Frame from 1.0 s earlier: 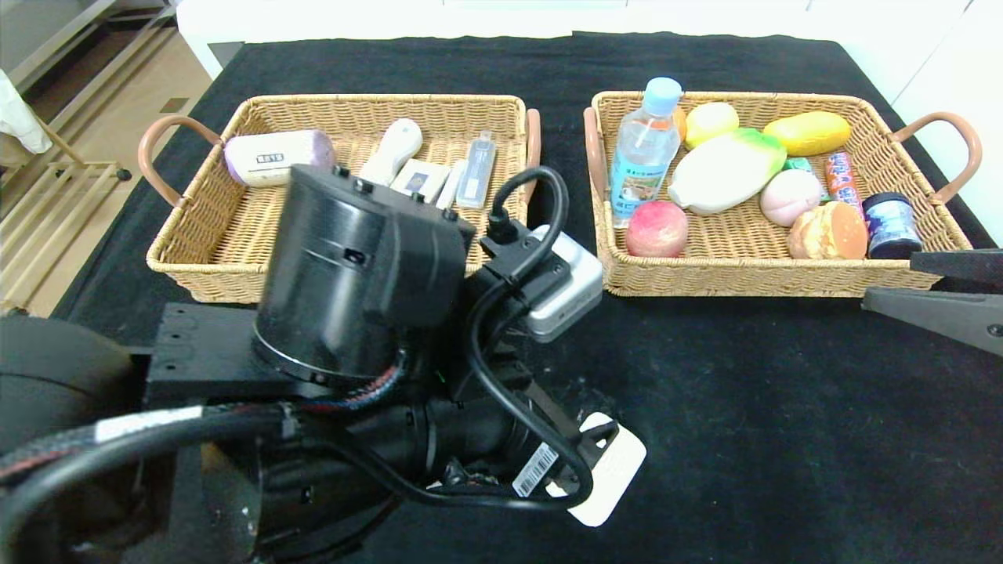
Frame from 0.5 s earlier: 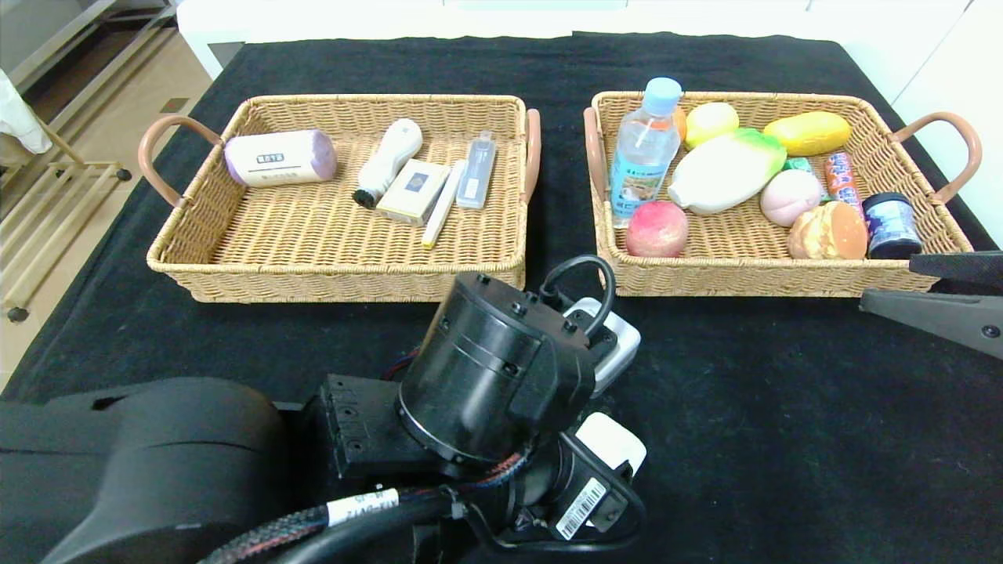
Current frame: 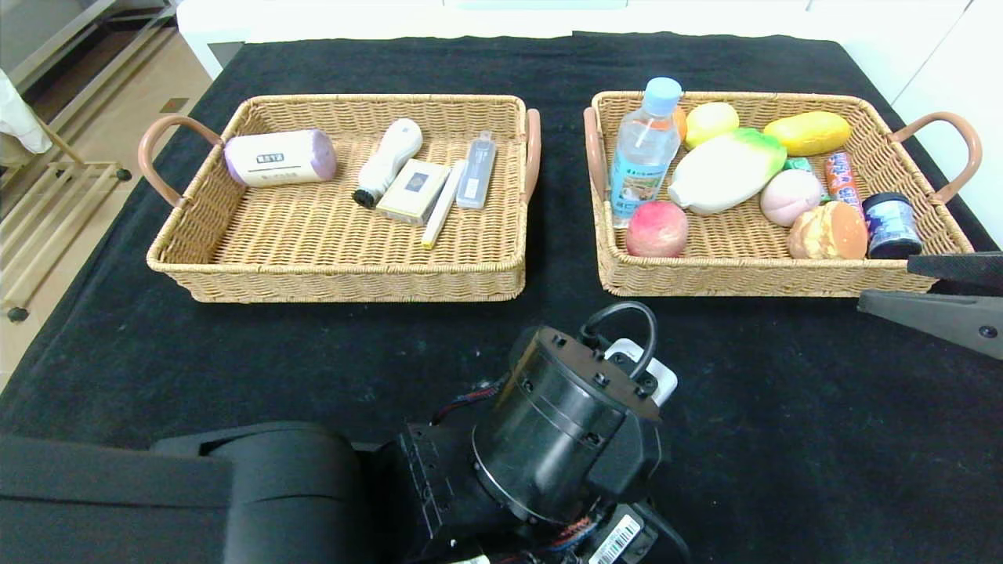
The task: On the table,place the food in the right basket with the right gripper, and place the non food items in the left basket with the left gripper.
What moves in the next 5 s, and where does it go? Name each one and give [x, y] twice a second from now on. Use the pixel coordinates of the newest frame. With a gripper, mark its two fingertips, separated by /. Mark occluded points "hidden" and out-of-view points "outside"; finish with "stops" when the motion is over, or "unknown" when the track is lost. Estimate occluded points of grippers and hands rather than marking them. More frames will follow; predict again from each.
white soap bar: hidden hidden hidden hidden hidden hidden hidden hidden [511, 247] [453, 175] [401, 150]
left gripper: [641, 489]/[555, 445] [640, 493]/[556, 449] [639, 495]/[557, 452] [637, 495]/[559, 454] [632, 493]/[564, 457] [630, 492]/[566, 457] [626, 471]/[561, 437] [598, 394]/[533, 359] [541, 270]/[480, 236] [484, 193]/[420, 166] [436, 165]/[368, 143]

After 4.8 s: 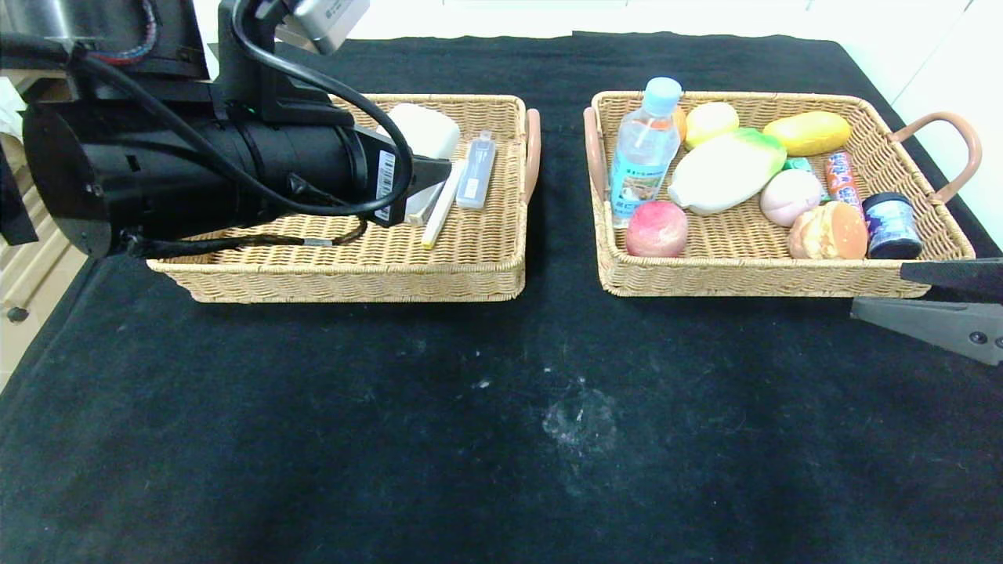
white soap bar: [415, 150] [378, 150] [347, 149] [334, 164] [324, 224] [315, 221] stops
left gripper: [451, 168]/[384, 144] [412, 161]/[345, 142] [380, 157]/[313, 141] [371, 157]/[300, 140] [378, 161]/[287, 139] [376, 175]/[279, 149] [332, 208]/[229, 174] [260, 240]/[149, 197] outside outside outside
right gripper: [849, 309]/[898, 271] [851, 309]/[900, 271] [853, 309]/[901, 271] [854, 308]/[903, 271] [856, 307]/[905, 269] [857, 305]/[911, 268] [895, 298]/[952, 266] [964, 299]/[1001, 269] outside outside outside

